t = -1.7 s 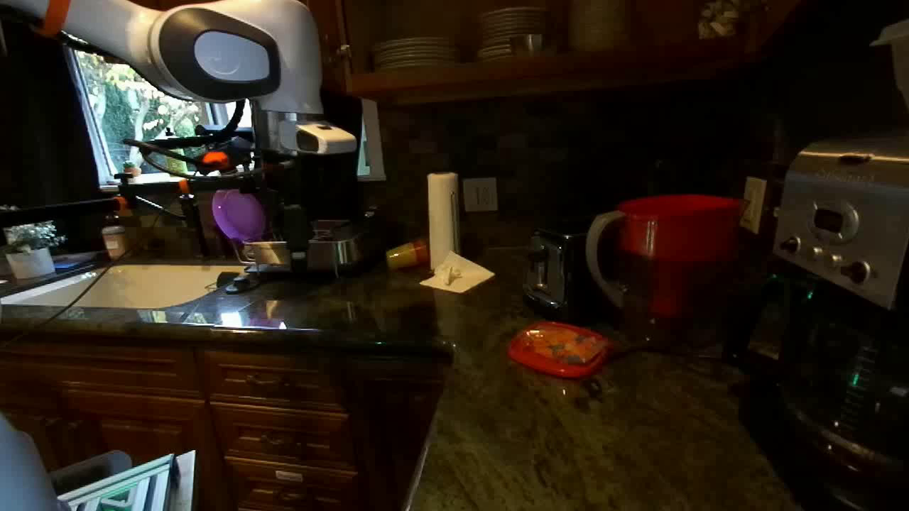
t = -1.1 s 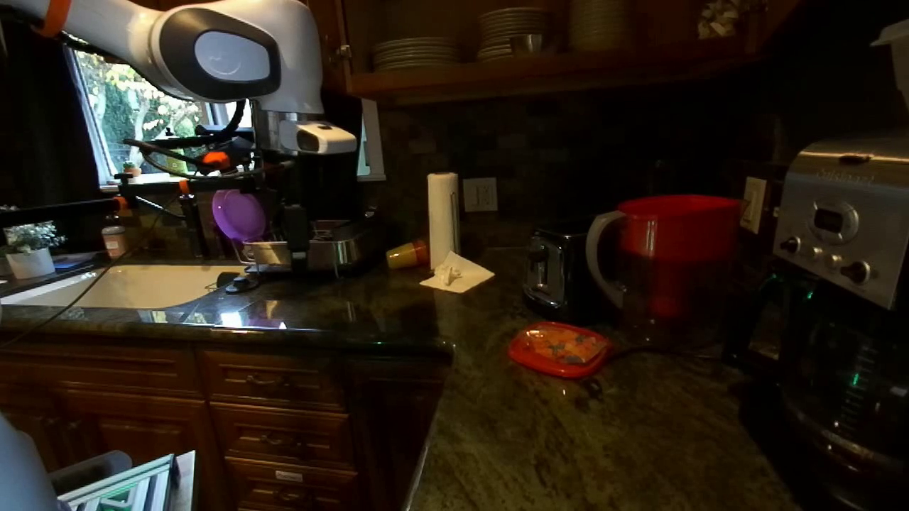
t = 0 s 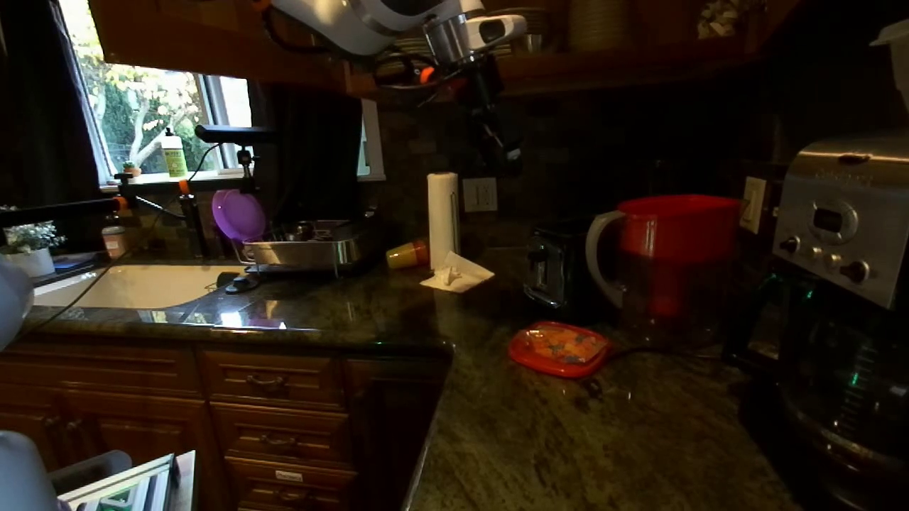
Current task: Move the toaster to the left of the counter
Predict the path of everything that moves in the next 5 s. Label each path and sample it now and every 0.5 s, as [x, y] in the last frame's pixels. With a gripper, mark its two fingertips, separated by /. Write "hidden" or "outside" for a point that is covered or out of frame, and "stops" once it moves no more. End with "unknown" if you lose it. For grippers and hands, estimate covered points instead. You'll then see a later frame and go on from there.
gripper: [519, 175]/[496, 173] [527, 171]/[504, 168] [560, 170]/[531, 172] [578, 190]/[547, 191] [584, 190]/[554, 189] [593, 214]/[571, 210] [590, 226]/[569, 221] [593, 228]/[576, 223] [593, 235]/[576, 230] [584, 238]/[578, 236] [582, 236]/[576, 235]

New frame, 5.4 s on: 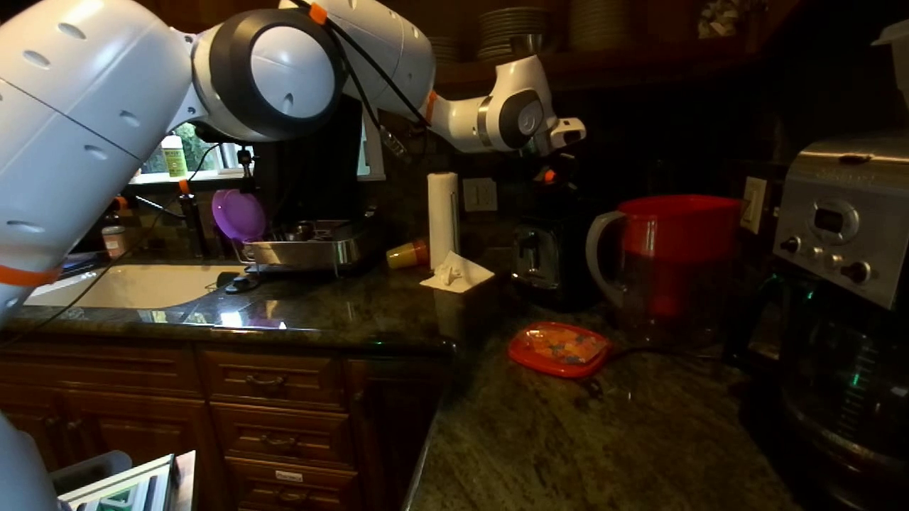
black and chrome toaster: [555, 263] [531, 256] [509, 249] [503, 241] [486, 246] [470, 256] [456, 268] [441, 267] [437, 260] [417, 252] [390, 252]
gripper: [565, 219]/[559, 218] [528, 205]/[522, 205] [512, 210]/[506, 210] [507, 199]/[501, 199] [491, 206]/[485, 206] [464, 212]/[458, 211] [458, 228]/[452, 227] [435, 234]/[429, 234] [434, 222]/[428, 222] [407, 216]/[401, 216] [385, 217]/[378, 217]

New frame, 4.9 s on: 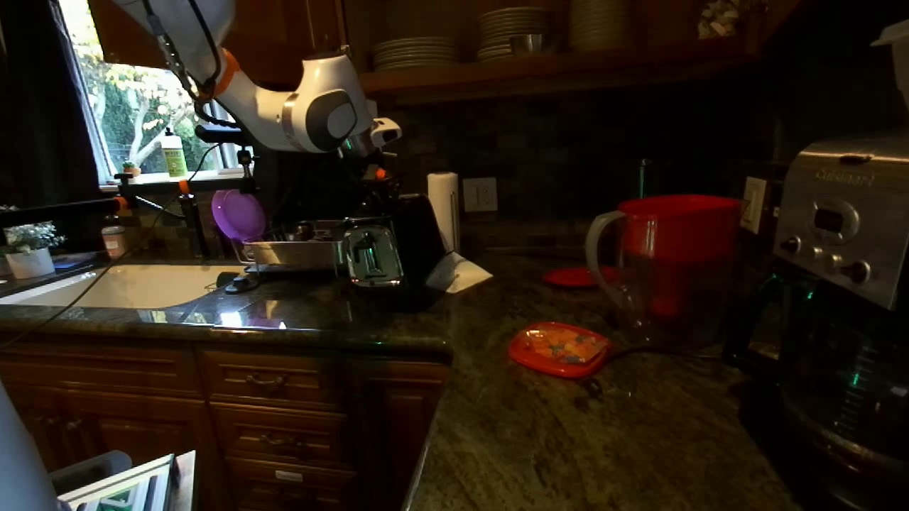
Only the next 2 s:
black and chrome toaster: [393, 251] [381, 255] [372, 260] [363, 265] [355, 270]
gripper: [389, 216]/[383, 216] [378, 221]/[372, 220] [374, 229]/[368, 228] [361, 236]/[354, 234] [377, 209]/[352, 203]

